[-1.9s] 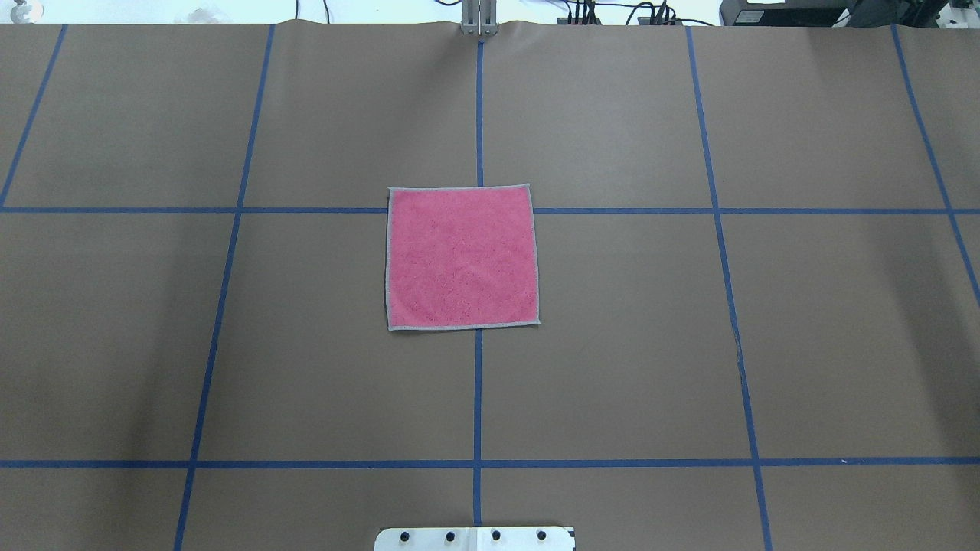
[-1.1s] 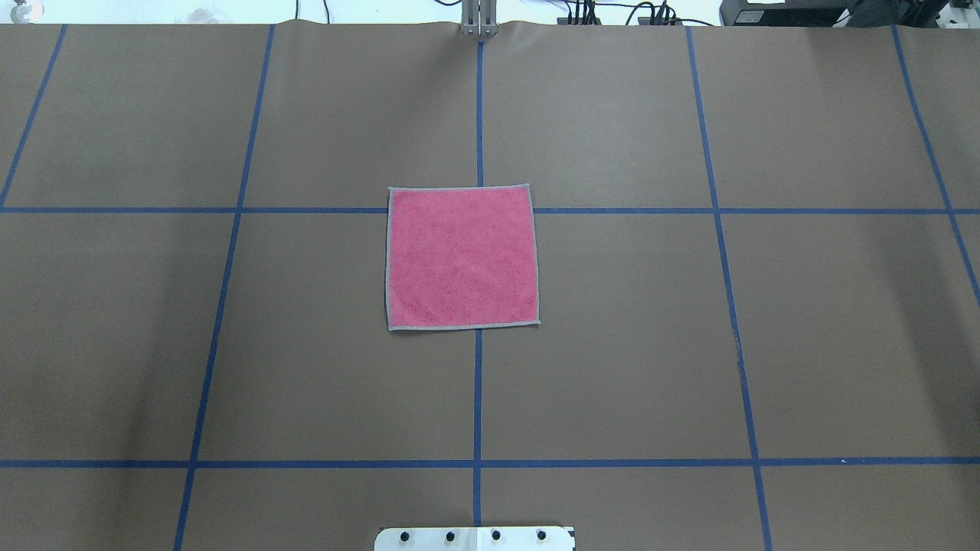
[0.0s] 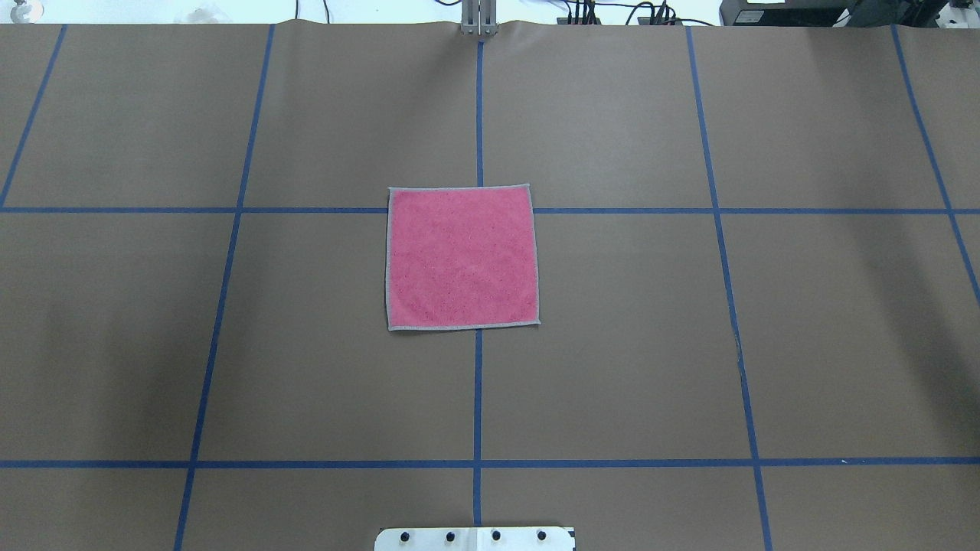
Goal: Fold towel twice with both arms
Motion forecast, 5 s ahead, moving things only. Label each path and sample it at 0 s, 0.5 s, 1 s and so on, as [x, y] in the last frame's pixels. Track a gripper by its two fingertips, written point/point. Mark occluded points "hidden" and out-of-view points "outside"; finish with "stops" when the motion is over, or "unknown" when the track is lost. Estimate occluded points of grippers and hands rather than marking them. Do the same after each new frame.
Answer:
robot's left gripper: outside outside [74, 186]/[125, 166] [209, 218]/[257, 192] [304, 279]/[351, 250] [371, 307]/[419, 281] [382, 311]/[429, 287] [385, 322]/[429, 300] [386, 322]/[427, 303] [385, 323]/[424, 304] [393, 321]/[419, 308]
robot's right gripper: outside [978, 159]/outside [877, 131]/[935, 149] [808, 142]/[862, 161] [732, 164]/[779, 188] [690, 188]/[737, 211] [674, 196]/[721, 218] stops

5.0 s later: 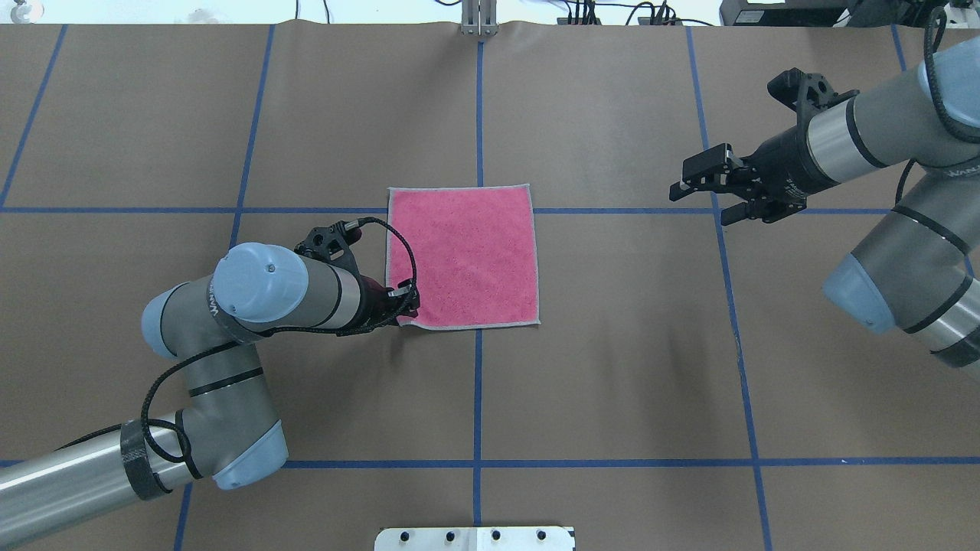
robot's left gripper: [392, 321]/[420, 308] [402, 318]/[415, 312] [411, 315]/[411, 315] stops
robot's right gripper: [672, 196]/[719, 218] [672, 195]/[719, 218] [643, 209]/[690, 229] [579, 239]/[628, 255] [519, 254]/[569, 270] [506, 280]/[556, 294] [505, 283]/[554, 297] [505, 289]/[543, 301] [506, 293]/[545, 305] stops

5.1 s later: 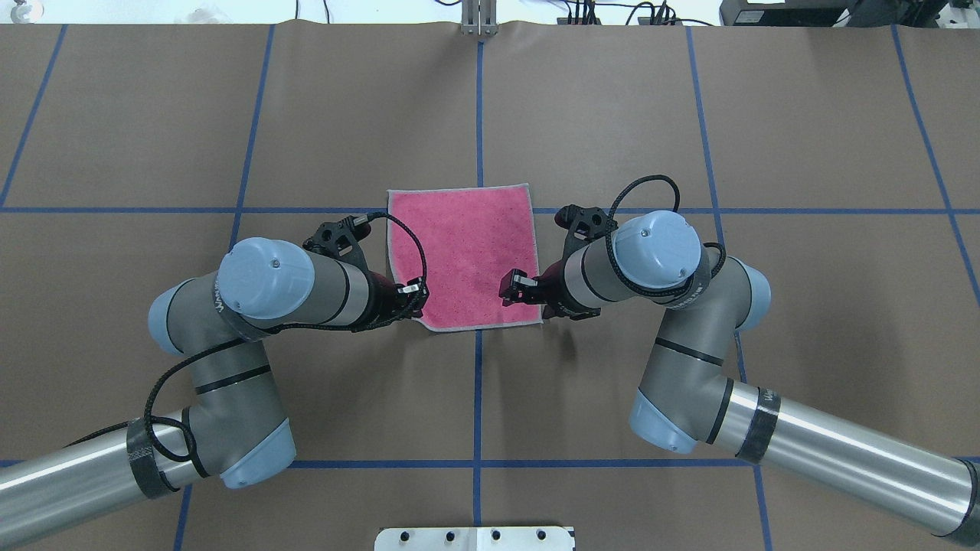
pink and grey towel: [464, 257] [464, 257] [463, 257] [462, 257] [463, 257] [464, 252] [464, 243] [465, 234] [465, 225] stops
robot's left gripper: [418, 312]/[418, 312] [418, 312]/[418, 312] [418, 312]/[419, 312] [418, 312]/[419, 312] [420, 308]/[421, 308] [422, 296]/[423, 296] [418, 290]/[419, 289] [411, 265]/[411, 264] [409, 255]/[410, 254] [409, 245]/[410, 244] [407, 234]/[408, 233]
robot's right gripper: [507, 300]/[544, 311] [509, 302]/[543, 313] [512, 304]/[541, 313] [524, 308]/[525, 308] [521, 306]/[522, 307] [515, 301]/[515, 301] [519, 276]/[520, 276] [521, 262]/[521, 262] [530, 243]/[530, 243] [527, 220]/[527, 220] [528, 206]/[528, 206]

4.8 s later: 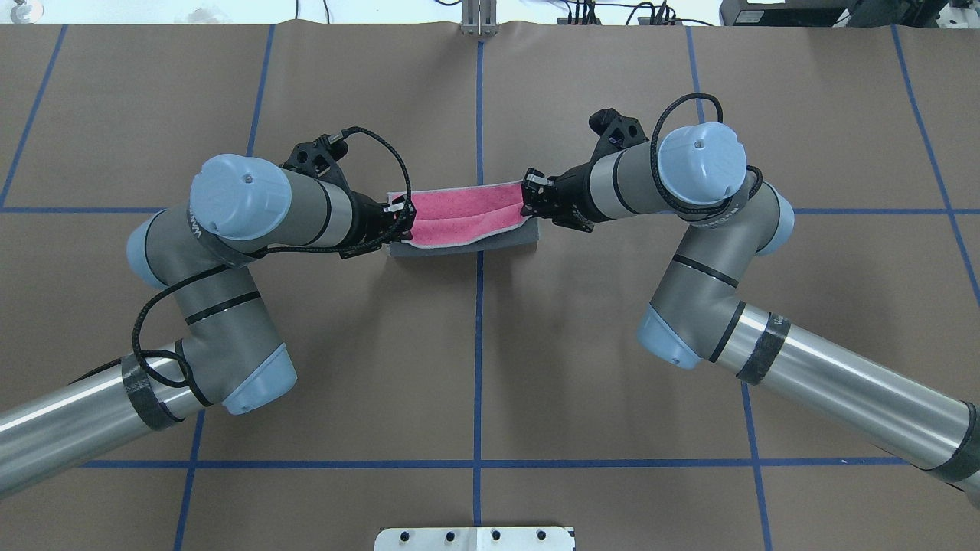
robot's left gripper: [407, 235]/[408, 235] [412, 231]/[412, 230] [406, 217]/[406, 217] [410, 209]/[411, 209] [413, 208]/[413, 208] [412, 209]/[413, 208] stops
robot's right gripper: [525, 211]/[525, 211] [532, 196]/[532, 197] [525, 188]/[526, 188] [524, 186]/[524, 186] [522, 185]/[522, 185] [517, 184]/[517, 184] [518, 188]/[518, 188] [521, 190]/[521, 191] stops

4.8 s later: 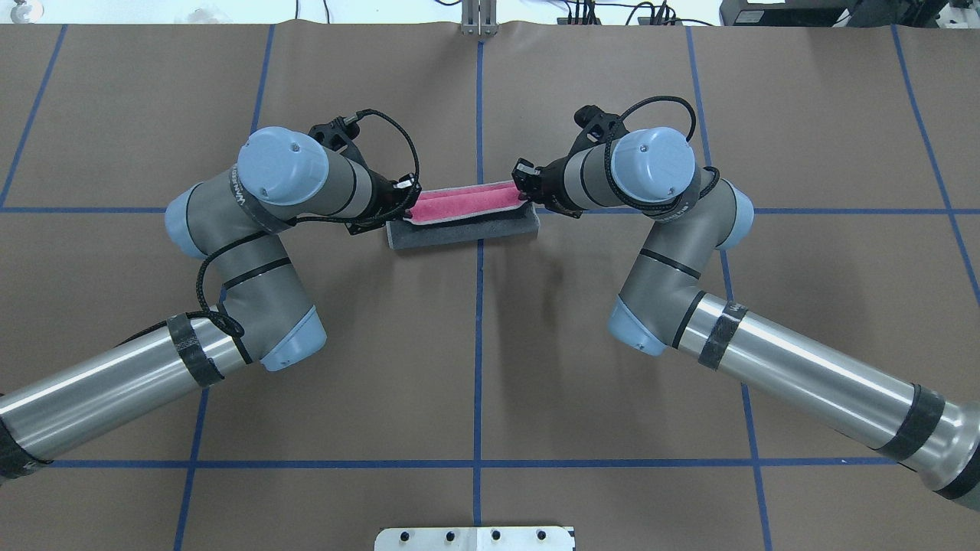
robot's left gripper: [407, 215]/[407, 214] [401, 219]/[418, 207] [386, 216]/[429, 188] [381, 207]/[425, 177] [379, 197]/[423, 166] [375, 191]/[418, 159] [369, 187]/[413, 155] stops
robot's right gripper: [524, 195]/[524, 195] [517, 190]/[527, 197] [502, 174]/[542, 201] [500, 171]/[542, 200] [507, 184]/[548, 213] [518, 205]/[562, 231] [518, 208]/[559, 230] [521, 211]/[553, 228] [520, 210]/[550, 226] [518, 208]/[541, 220] [527, 209]/[532, 211]

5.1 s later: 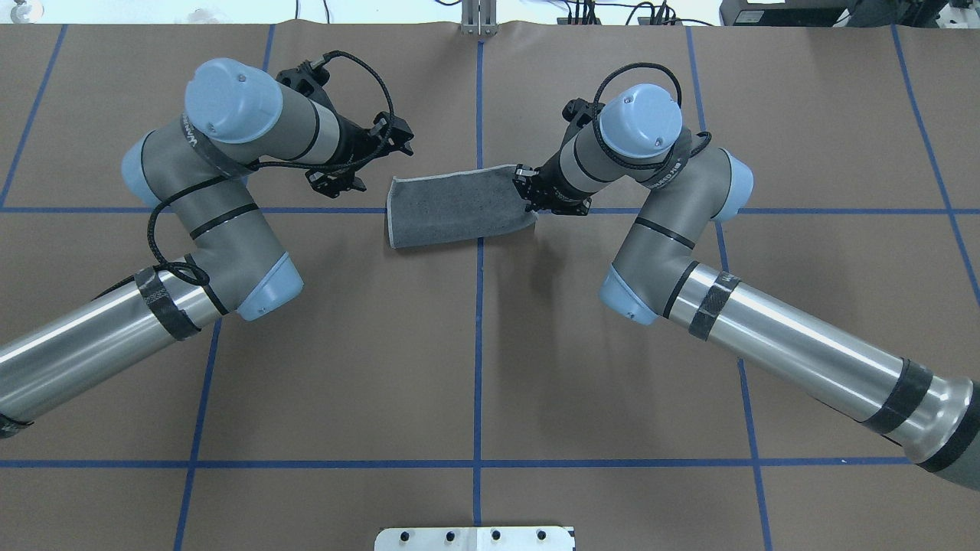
pink and grey towel: [461, 207] [461, 208] [482, 227] [506, 249] [512, 288] [493, 349] [493, 361] stops
robot's left gripper: [365, 185]/[408, 152] [359, 178]/[403, 144] [358, 176]/[401, 143] [355, 174]/[398, 140] [351, 172]/[394, 139] [344, 169]/[387, 135] [346, 170]/[389, 137] [375, 194]/[421, 163] [405, 252]/[455, 239] [417, 278]/[464, 275] [438, 282]/[479, 279]
robot's right gripper: [530, 208]/[531, 208] [535, 211]/[535, 211] [569, 221]/[569, 221] [587, 250]/[587, 250] [536, 334]/[536, 334] [492, 390]/[493, 391] [468, 365]/[508, 384] [510, 260]/[561, 291] [570, 195]/[618, 224] [588, 179]/[635, 207] [592, 176]/[639, 204]

